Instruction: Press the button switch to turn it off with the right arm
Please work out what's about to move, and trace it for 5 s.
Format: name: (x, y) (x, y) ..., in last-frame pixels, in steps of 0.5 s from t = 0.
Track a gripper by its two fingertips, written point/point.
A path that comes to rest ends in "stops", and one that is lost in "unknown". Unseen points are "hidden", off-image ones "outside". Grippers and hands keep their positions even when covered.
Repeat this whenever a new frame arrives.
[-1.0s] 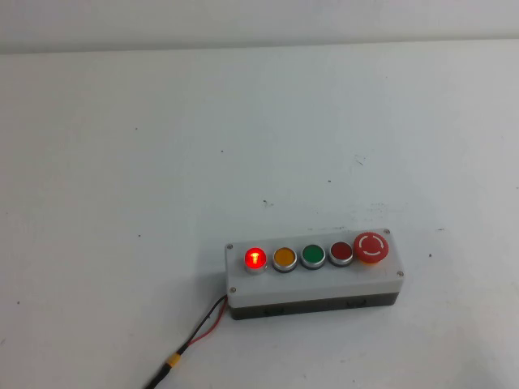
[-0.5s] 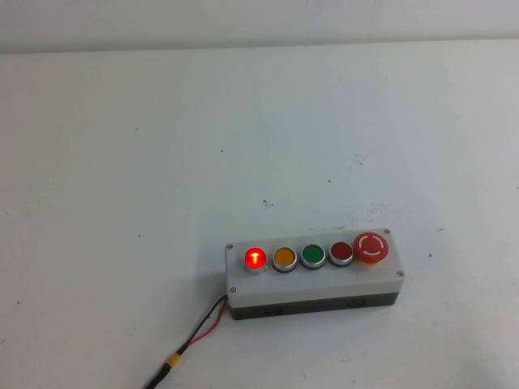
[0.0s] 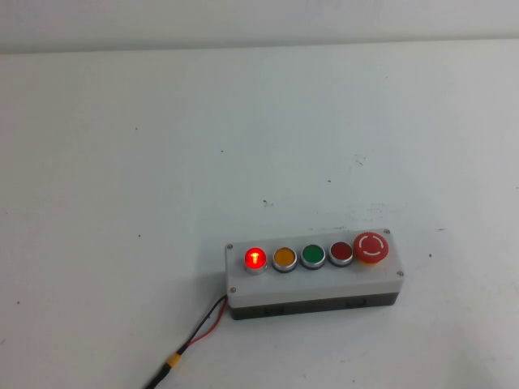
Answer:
black robot gripper: outside outside outside (427, 220)/(429, 206) (305, 239)/(308, 233) (254, 257)/(258, 254) (253, 265)/(256, 262) (256, 258)/(260, 255) (291, 230)/(294, 226) (382, 259)/(379, 252) (494, 249)/(490, 237)

